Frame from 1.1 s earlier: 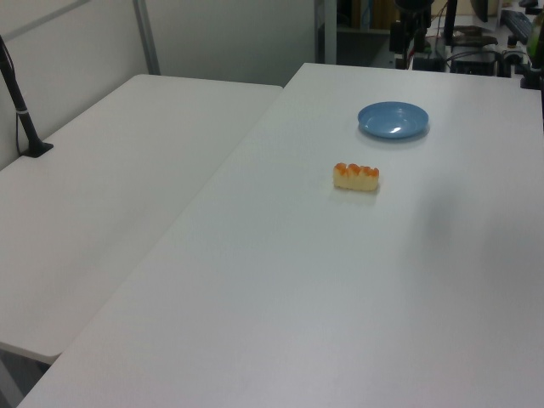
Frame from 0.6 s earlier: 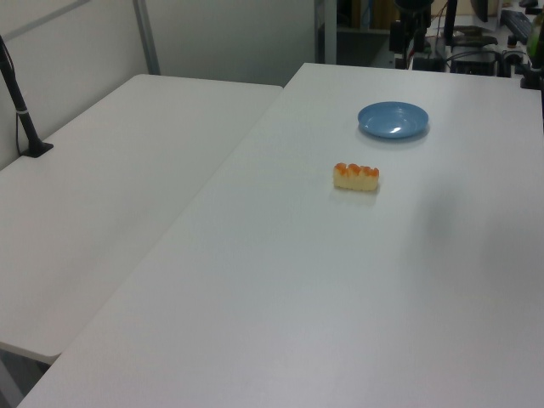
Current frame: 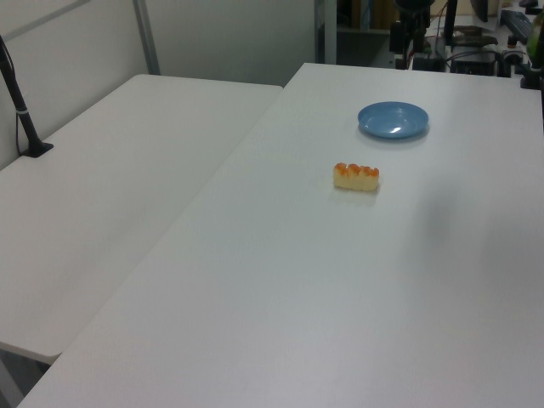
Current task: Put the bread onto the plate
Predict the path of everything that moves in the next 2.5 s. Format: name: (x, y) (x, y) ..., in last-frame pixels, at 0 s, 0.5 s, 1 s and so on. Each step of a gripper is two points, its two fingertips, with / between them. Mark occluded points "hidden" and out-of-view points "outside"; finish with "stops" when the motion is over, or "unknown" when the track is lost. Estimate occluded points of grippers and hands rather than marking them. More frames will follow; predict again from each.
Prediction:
bread with orange crust: (356, 178) (356, 178) (356, 178) (359, 171) (366, 144) (398, 112)
black robot gripper: (400, 70)/(417, 53) (371, 113)/(386, 94) (346, 175)/(357, 155) (355, 181)/(360, 166) (365, 152)/(368, 139) (397, 119)/(400, 108)

